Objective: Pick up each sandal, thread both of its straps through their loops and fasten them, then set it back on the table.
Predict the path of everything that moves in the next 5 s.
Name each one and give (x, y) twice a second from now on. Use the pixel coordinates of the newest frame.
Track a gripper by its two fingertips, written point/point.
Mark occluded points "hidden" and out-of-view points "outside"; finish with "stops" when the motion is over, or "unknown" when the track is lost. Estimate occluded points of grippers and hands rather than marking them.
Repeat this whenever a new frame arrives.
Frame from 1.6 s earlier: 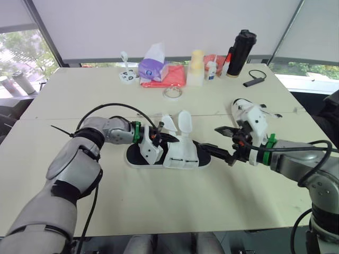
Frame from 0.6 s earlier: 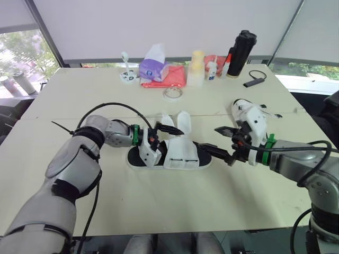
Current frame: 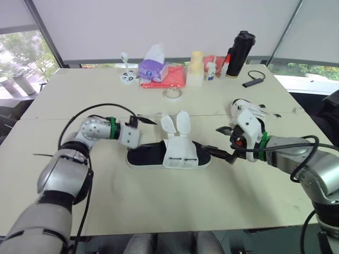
left gripper: (157, 124)/(154, 145) (149, 121)/(151, 139) (141, 117)/(149, 133) (139, 116)/(150, 129) (139, 116)/(150, 128) (146, 120)/(154, 128) (169, 123)/(166, 126) (169, 104)/(167, 107) (169, 90)/(167, 94) (167, 87)/(165, 90) (168, 99)/(166, 102)
right gripper: (216, 130)/(201, 147) (208, 136)/(200, 147) (201, 143)/(199, 147) (192, 150)/(193, 153) (185, 154)/(186, 157) (183, 155)/(184, 158) stops

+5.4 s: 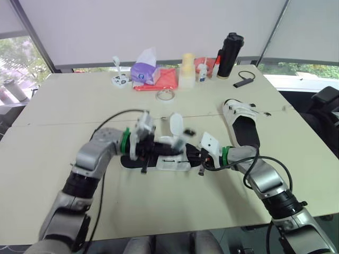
left gripper: (182, 151)/(181, 153) (179, 168)/(176, 184) (168, 175)/(163, 203) (163, 176)/(164, 196) (171, 180)/(176, 190) (175, 177)/(178, 178) (172, 157)/(174, 156) (170, 141)/(172, 140) (171, 143)/(173, 141) (172, 149)/(174, 147) (173, 154)/(175, 153)

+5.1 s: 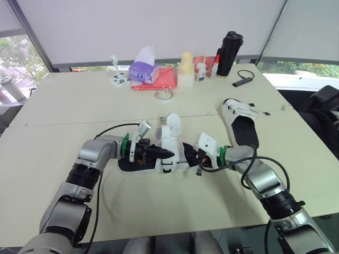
left gripper: (173, 156)/(175, 154) (168, 164)/(169, 168) (163, 170)/(166, 181) (159, 174)/(166, 190) (168, 173)/(176, 189) (173, 179)/(177, 187) (170, 192)/(171, 194) (170, 178)/(171, 179) (175, 136)/(176, 134) (168, 124)/(171, 120) (157, 128)/(160, 125)

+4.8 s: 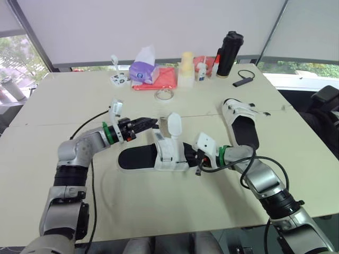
left gripper: (156, 124)/(158, 120) (159, 134)/(163, 131) (158, 131)/(160, 128) (164, 118)/(165, 116) (165, 117)/(166, 115) (167, 118)/(168, 116) (166, 124)/(168, 122) (165, 130)/(167, 127) (165, 133)/(168, 131) (155, 124)/(158, 121) (169, 118)/(173, 115)

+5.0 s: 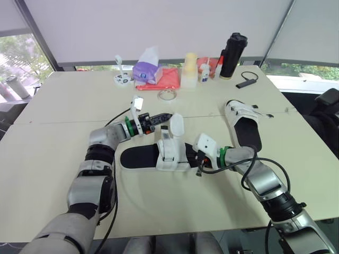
left gripper: (169, 118)/(173, 115) (177, 120)/(181, 117) (188, 121)/(191, 118) (195, 112)/(198, 110) (194, 102)/(197, 99) (193, 100)/(195, 98) (192, 111)/(194, 109) (192, 160)/(192, 162) (191, 163)/(187, 180) (185, 158)/(180, 187) (161, 141)/(164, 162)

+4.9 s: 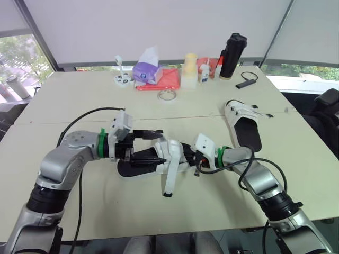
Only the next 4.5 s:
left gripper: (163, 135)/(167, 160) (153, 161)/(150, 170) (164, 158)/(164, 162) (171, 149)/(171, 152) (166, 153)/(166, 157) (146, 166)/(147, 168) (157, 175)/(159, 177) (169, 185)/(170, 186) (175, 180)/(176, 182) (179, 154)/(181, 154)

